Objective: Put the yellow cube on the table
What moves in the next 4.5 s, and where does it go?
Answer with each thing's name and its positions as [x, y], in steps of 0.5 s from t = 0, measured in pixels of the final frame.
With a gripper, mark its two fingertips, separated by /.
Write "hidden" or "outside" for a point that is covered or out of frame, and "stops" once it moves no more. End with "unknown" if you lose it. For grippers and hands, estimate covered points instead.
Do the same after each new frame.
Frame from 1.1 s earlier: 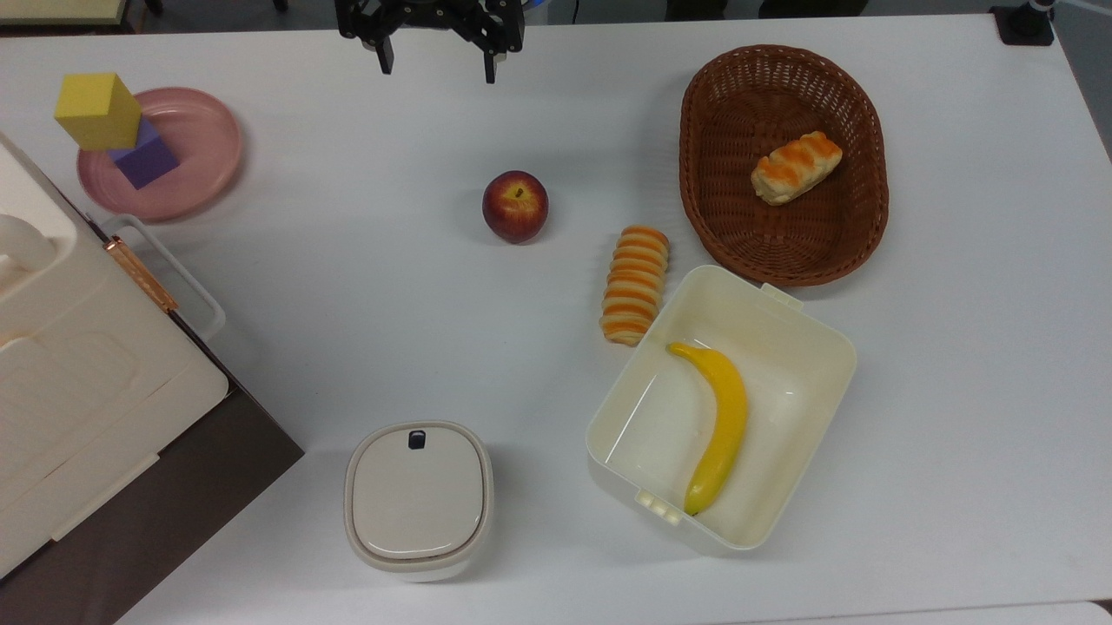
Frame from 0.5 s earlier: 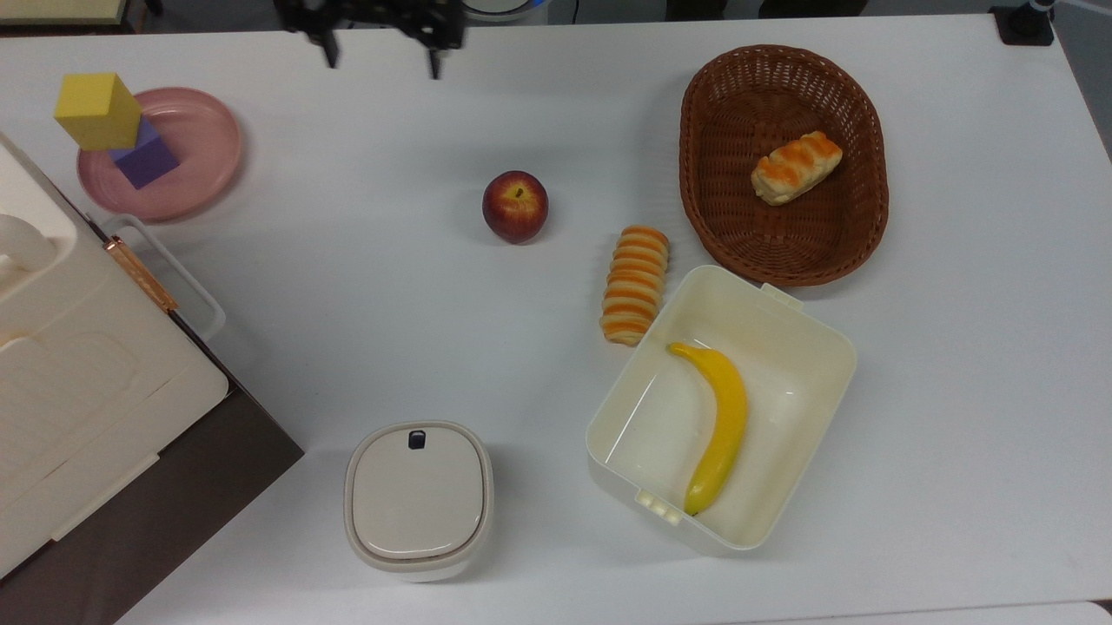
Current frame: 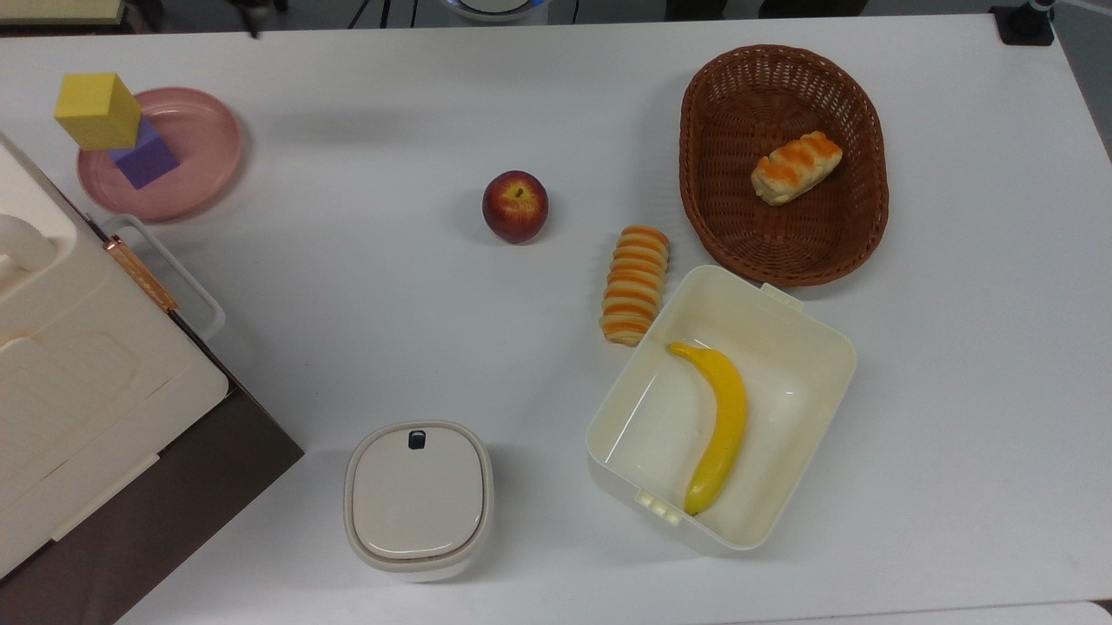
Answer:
yellow cube: [97, 111] [97, 111] [97, 111] [97, 111] [99, 109] [145, 120] [244, 172] [289, 220] [280, 224] [280, 224]
gripper: [162, 28]/[253, 34] [60, 44]/[147, 40] [31, 69]/[114, 64] [48, 95]/[127, 88] [66, 104]/[121, 99] [94, 95]/[149, 88] [228, 151]/[289, 145] [292, 171]/[376, 163] [405, 159]/[492, 164] [411, 82]/[504, 93]

